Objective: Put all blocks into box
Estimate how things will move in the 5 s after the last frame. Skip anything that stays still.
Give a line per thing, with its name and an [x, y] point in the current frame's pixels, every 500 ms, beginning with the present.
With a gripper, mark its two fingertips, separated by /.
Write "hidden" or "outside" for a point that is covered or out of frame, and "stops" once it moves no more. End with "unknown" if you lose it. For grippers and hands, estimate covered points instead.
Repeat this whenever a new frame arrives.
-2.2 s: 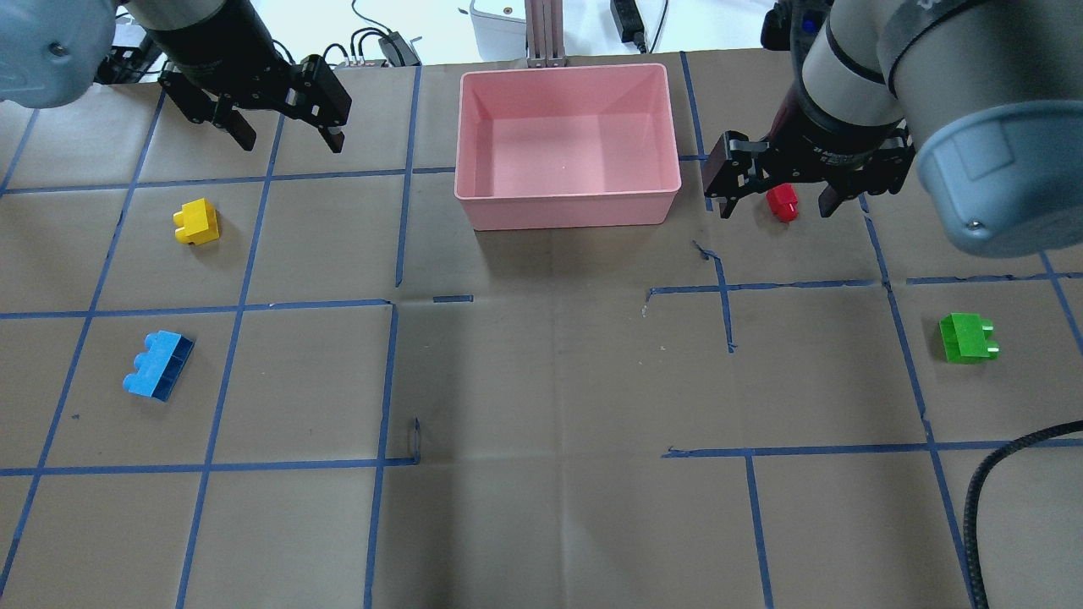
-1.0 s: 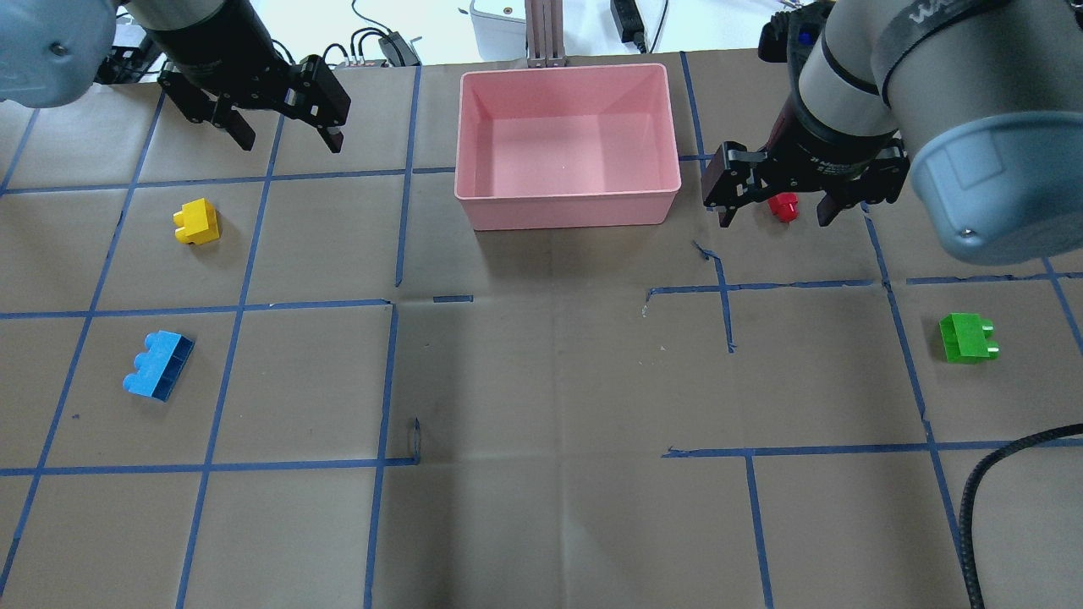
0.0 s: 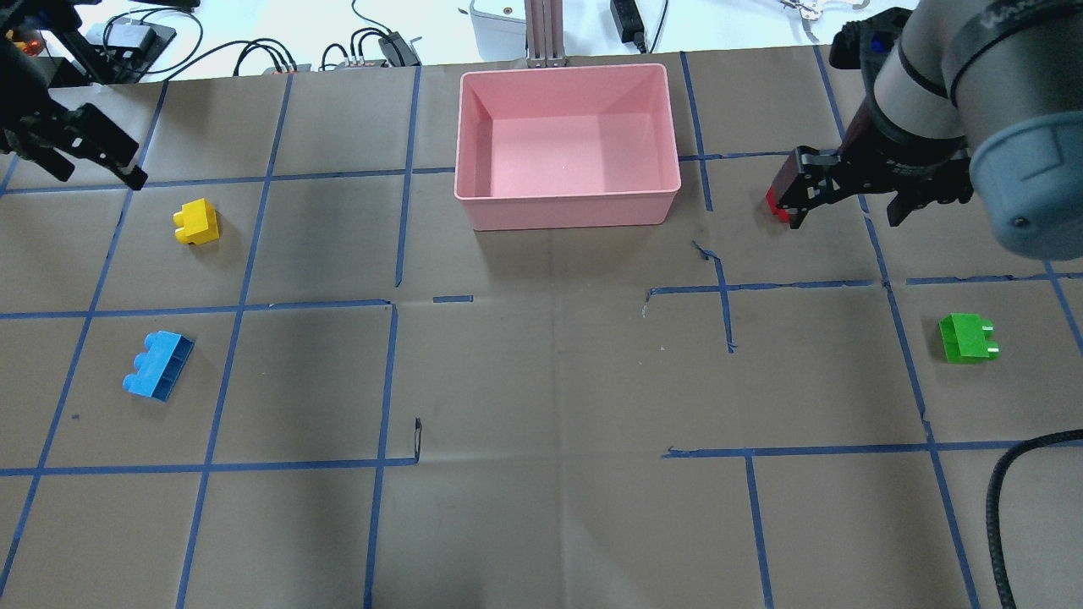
blue block: [157, 365] [157, 365] [157, 365] [157, 365] [157, 365] [157, 365] [158, 366] [161, 367] [144, 342] [127, 316] [160, 221]
green block: [968, 337] [968, 337] [968, 337] [968, 337] [968, 337] [968, 337] [968, 337] [968, 337] [968, 337] [968, 337] [990, 325]
robot's left gripper: [74, 178]/[141, 185] [22, 231]/[79, 243] [70, 266]/[123, 276] [131, 307]/[180, 315] [135, 331]/[181, 341] [141, 345]/[186, 356] [146, 351]/[189, 360] [150, 350]/[186, 358] [147, 346]/[178, 353] [118, 302]/[152, 307] [131, 206]/[169, 207]
robot's right gripper: [795, 221]/[885, 219] [867, 222]/[957, 216] [979, 216]/[1065, 198] [996, 271]/[1077, 260] [979, 323]/[1053, 319] [963, 328]/[1032, 326] [956, 328]/[1023, 327] [944, 330]/[1009, 329] [944, 334]/[1006, 333] [948, 337]/[999, 335] [964, 328]/[1008, 327]

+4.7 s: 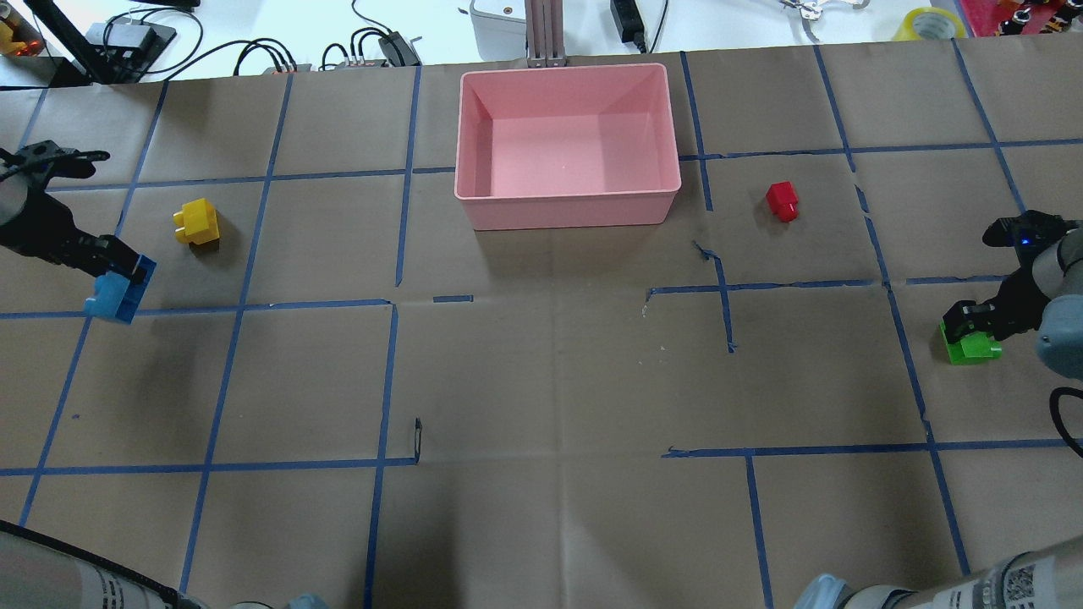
blue block: [120, 288] [179, 188] [354, 118] [499, 95] [507, 114] [515, 134] [523, 154] [523, 154] [517, 156] stops
green block: [970, 340] [1000, 318] [1041, 225] [976, 151] [878, 118] [779, 85] [680, 52] [573, 58] [581, 104] [610, 133] [621, 139]
robot's left gripper: [111, 274]/[146, 278] [165, 176]/[204, 175] [330, 111]/[370, 101] [471, 92]/[508, 77] [489, 110]/[525, 97] [467, 77]/[523, 55] [341, 43]/[405, 29] [196, 78]/[259, 68] [122, 136]/[181, 117] [151, 180]/[204, 158] [169, 227]/[219, 204]
robot's right gripper: [950, 337]/[998, 336] [979, 314]/[1023, 313] [1016, 223]/[1064, 219] [956, 149]/[1000, 140] [854, 101]/[894, 89] [782, 61]/[822, 48] [656, 46]/[698, 40] [537, 52]/[576, 51] [520, 54]/[567, 53] [541, 55]/[601, 52] [642, 55]/[708, 55]

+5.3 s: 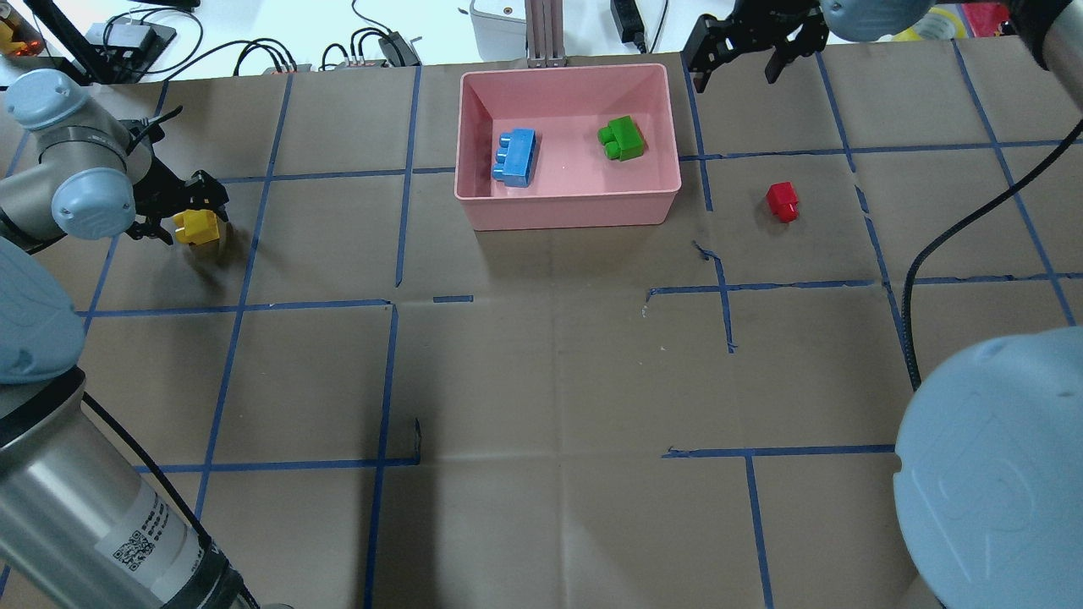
yellow block: [196, 222] [193, 225] [186, 226] [172, 211] [144, 158] [178, 108] [320, 113] [462, 118] [509, 122] [500, 120] [496, 123]
red block: [782, 201] [782, 201] [782, 201] [782, 201] [781, 201] [786, 191] [802, 164] [819, 137] [823, 116] [792, 98] [697, 86]
robot's left gripper: [174, 239]/[224, 218] [164, 238]/[211, 219] [172, 238]/[205, 224] [162, 226]/[197, 213] [122, 172]/[160, 161] [149, 92]/[190, 83] [336, 70]/[378, 64] [475, 111]/[514, 107] [487, 116]/[527, 112] [455, 76]/[515, 71] [357, 65]/[430, 65]
robot's right gripper: [700, 88]/[766, 81] [749, 162]/[809, 154] [755, 201]/[811, 194] [759, 205]/[813, 200] [765, 200]/[794, 198] [772, 185]/[793, 183] [791, 139]/[813, 138] [805, 129]/[829, 127] [809, 112]/[833, 109] [787, 90]/[812, 88] [675, 82]/[700, 83]

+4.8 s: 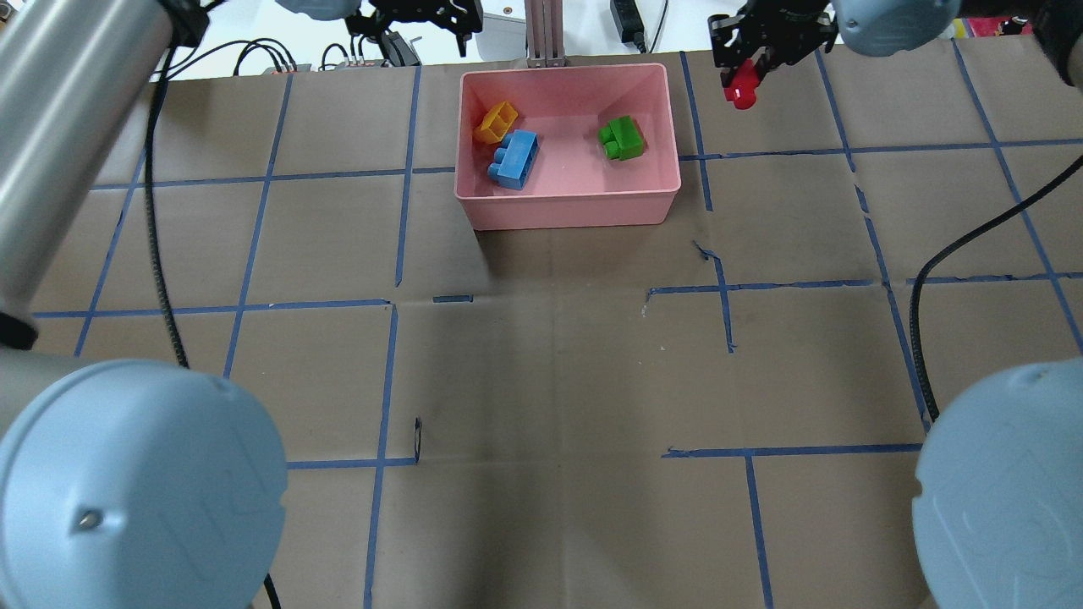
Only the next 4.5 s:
red block: [741, 86] [609, 85] [582, 122] [555, 159] stops
robot's left gripper: [390, 57]/[459, 55] [304, 109]/[383, 114] [263, 157]/[341, 161] [258, 162]/[337, 165] stops
robot's right gripper: [723, 82]/[748, 81] [598, 78]/[620, 81] [568, 81]/[604, 87] [563, 77]/[622, 86] [618, 83]/[686, 86] [679, 96]/[766, 89] [709, 221]/[802, 213] [749, 255]/[846, 242] stops

